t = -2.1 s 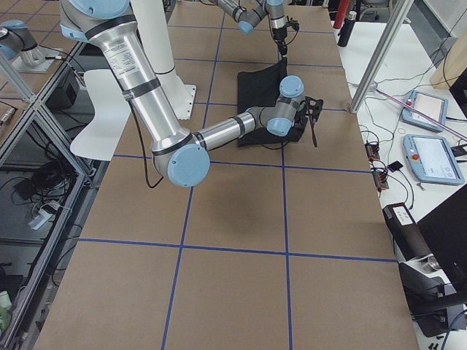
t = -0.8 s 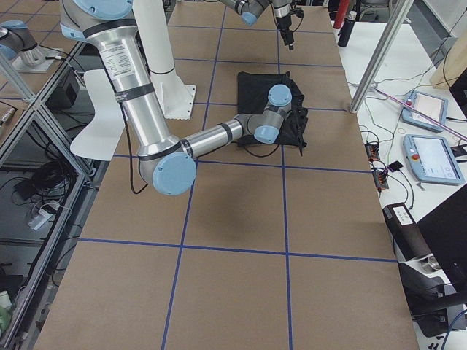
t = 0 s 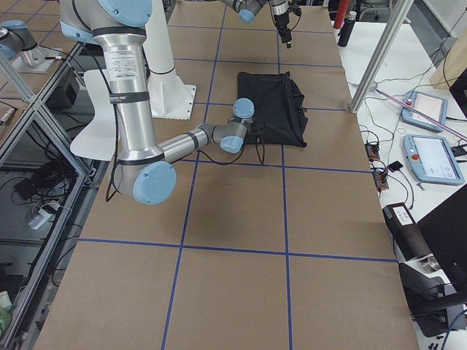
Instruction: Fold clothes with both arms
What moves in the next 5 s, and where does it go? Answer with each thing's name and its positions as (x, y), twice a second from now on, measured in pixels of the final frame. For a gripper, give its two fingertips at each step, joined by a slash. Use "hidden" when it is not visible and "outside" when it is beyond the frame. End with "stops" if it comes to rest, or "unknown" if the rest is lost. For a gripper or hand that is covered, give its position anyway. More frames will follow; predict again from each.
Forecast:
black garment: (271, 110) (271, 110) (271, 110) (271, 110) (271, 110) (270, 110) (260, 110) (245, 112) (241, 112) (237, 112) (235, 112)
robot's left gripper: (284, 43)/(289, 48) (284, 44)/(288, 49) (284, 44)/(288, 49) (284, 44)/(288, 49) (284, 44)/(288, 49) (284, 44)/(289, 50) (284, 44)/(289, 49) (283, 43)/(288, 48) (281, 44)/(286, 49) (269, 46)/(272, 50) (251, 59)/(254, 61)
robot's right gripper: (243, 128)/(237, 144) (242, 131)/(236, 147) (244, 132)/(238, 147) (243, 133)/(238, 147) (243, 134)/(238, 145) (242, 135)/(242, 136) (228, 122)/(227, 122) (195, 96)/(195, 97) (192, 84)/(187, 94) (219, 83)/(211, 100) (238, 86)/(229, 103)

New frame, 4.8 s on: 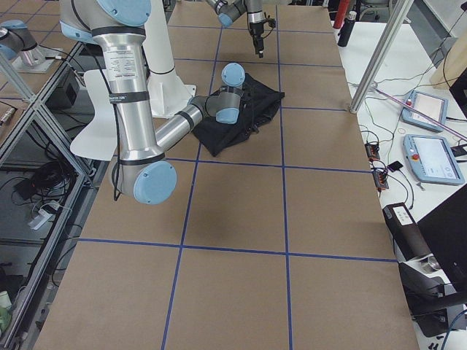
black garment: (235, 112) (235, 112) (235, 112) (235, 112) (235, 112) (235, 112) (235, 112) (235, 111) (238, 106) (246, 104) (255, 103)
robot's left gripper: (258, 54)/(261, 58) (249, 62)/(252, 65) (248, 68)/(251, 73) (246, 71)/(249, 75) (244, 73)/(247, 77) (244, 74)/(247, 78) (244, 76)/(246, 78) (243, 72)/(243, 72) (255, 64)/(255, 64) (277, 68)/(278, 68) (295, 73)/(296, 74)
robot's right gripper: (232, 85)/(223, 102) (241, 88)/(233, 105) (243, 88)/(234, 105) (243, 88)/(235, 105) (243, 88)/(235, 105) (243, 88)/(235, 105) (244, 87)/(235, 105) (244, 88)/(235, 105) (244, 88)/(235, 105) (246, 89)/(237, 106) (248, 90)/(239, 107)

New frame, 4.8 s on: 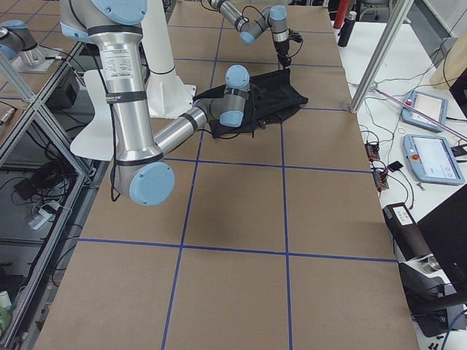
black garment: (251, 103) (260, 102) (269, 102) stops
robot's left gripper: (287, 72)/(287, 72) (303, 75)/(304, 75) (311, 75)/(312, 75) (308, 70)/(312, 73) (302, 55)/(304, 59) (296, 43)/(298, 46) (292, 39)/(294, 43) stops
robot's right gripper: (247, 90)/(238, 107) (249, 91)/(239, 108) (250, 92)/(241, 109) (252, 95)/(244, 113) (249, 105)/(246, 122) (236, 107)/(237, 120) (222, 112)/(225, 123) (219, 114)/(223, 125) (221, 116)/(225, 126) (224, 118)/(229, 128) (227, 120)/(232, 130)

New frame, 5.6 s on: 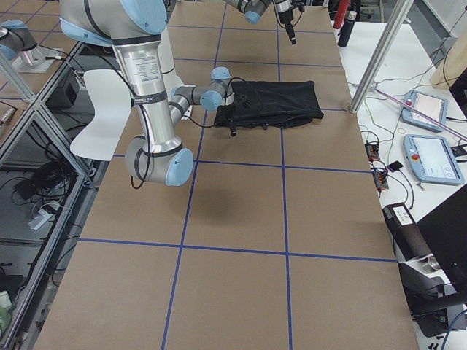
robot's right gripper: (230, 125)/(234, 135) (233, 116)/(238, 127) (236, 113)/(240, 123) (235, 115)/(239, 125) (234, 116)/(239, 126) (234, 117)/(239, 127) (236, 119)/(241, 129) (239, 122)/(244, 132) (242, 126)/(246, 136) (246, 117)/(251, 128) (252, 110)/(257, 121)

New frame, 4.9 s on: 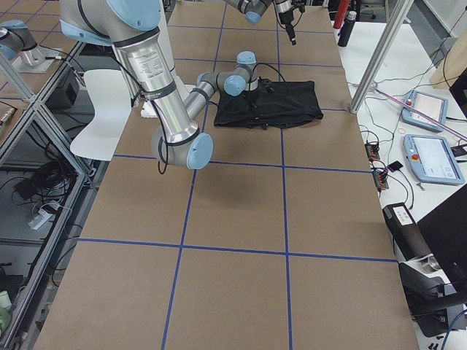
robot's right gripper: (251, 111)/(256, 121) (252, 110)/(257, 120) (251, 112)/(256, 122) (250, 115)/(255, 124) (253, 118)/(258, 127) (254, 123)/(260, 133) (258, 121)/(263, 131) (263, 113)/(269, 123) (267, 109)/(273, 118) (265, 113)/(271, 122) (264, 114)/(270, 123)

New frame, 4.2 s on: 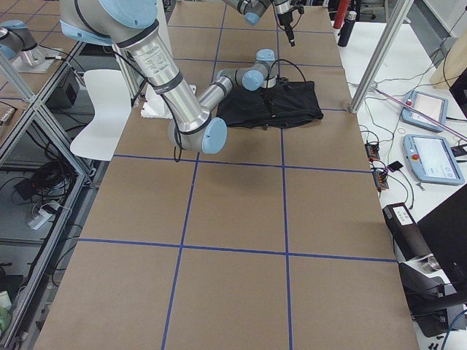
robot's right gripper: (266, 111)/(272, 120) (265, 113)/(270, 122) (264, 115)/(270, 124) (267, 119)/(272, 128) (269, 121)/(274, 130) (270, 119)/(275, 129) (273, 120)/(278, 129) (277, 119)/(283, 129) (281, 118)/(287, 127) (285, 119)/(291, 128) (287, 117)/(293, 127)

